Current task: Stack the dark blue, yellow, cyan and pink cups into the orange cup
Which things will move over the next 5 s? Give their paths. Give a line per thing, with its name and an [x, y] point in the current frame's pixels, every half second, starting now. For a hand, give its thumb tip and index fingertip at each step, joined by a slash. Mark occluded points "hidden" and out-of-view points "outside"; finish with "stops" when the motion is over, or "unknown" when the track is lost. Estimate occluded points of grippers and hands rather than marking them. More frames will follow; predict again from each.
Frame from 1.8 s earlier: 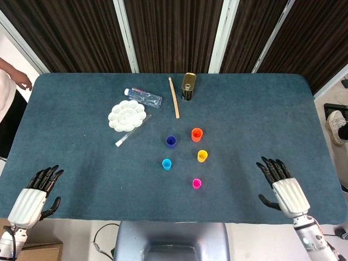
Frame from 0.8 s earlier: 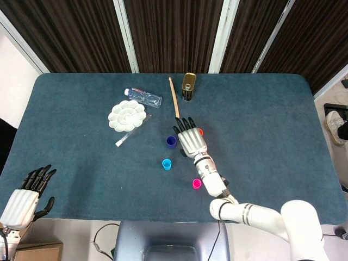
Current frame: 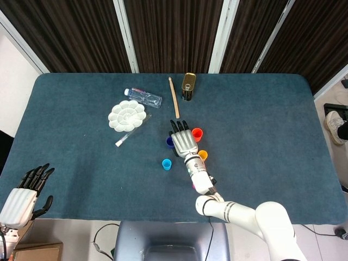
dark blue cup: [171, 142] [177, 136] [199, 124] [199, 130] [197, 134] stops
yellow cup: [202, 156] [202, 156] [202, 156] [202, 156] [202, 156] [202, 156] [202, 156] [201, 155] [200, 135] [200, 130] [198, 133]
right robot hand: [173, 148]/[170, 132] [179, 141]/[177, 126] [200, 130]/[200, 114] [201, 136]/[199, 118] [200, 142]/[195, 118] [205, 158]/[199, 136] [208, 162]/[201, 145] [206, 159]/[201, 145] [204, 140]/[202, 126] [204, 136]/[202, 121] [203, 138]/[200, 119]

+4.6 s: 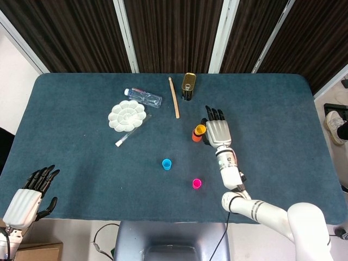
cyan cup: [167, 164] [167, 164] [167, 164] [167, 164] [167, 164] [167, 165] [173, 146] [187, 136] [197, 132] stops
right robot hand: [204, 135]/[202, 121] [203, 139]/[200, 119] [186, 159]/[179, 138] [172, 170]/[164, 154] [171, 169]/[165, 156] [170, 170]/[165, 157] [175, 152]/[172, 138] [188, 141]/[187, 128] [197, 138]/[196, 120] [196, 155]/[189, 130] [200, 192]/[187, 167]

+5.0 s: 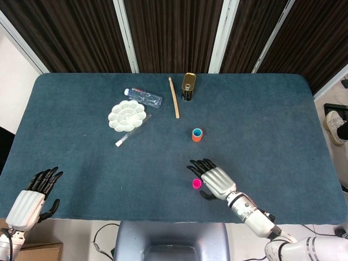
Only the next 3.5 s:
pink cup: [197, 184] [197, 184] [197, 184] [196, 182] [199, 143] [199, 132] stops
right robot hand: [200, 192]/[187, 167] [203, 189]/[192, 171] [200, 188]/[193, 174] [198, 186]/[194, 173] [201, 149]/[199, 135] [200, 138]/[199, 125] [199, 136]/[198, 121] [201, 139]/[198, 113]

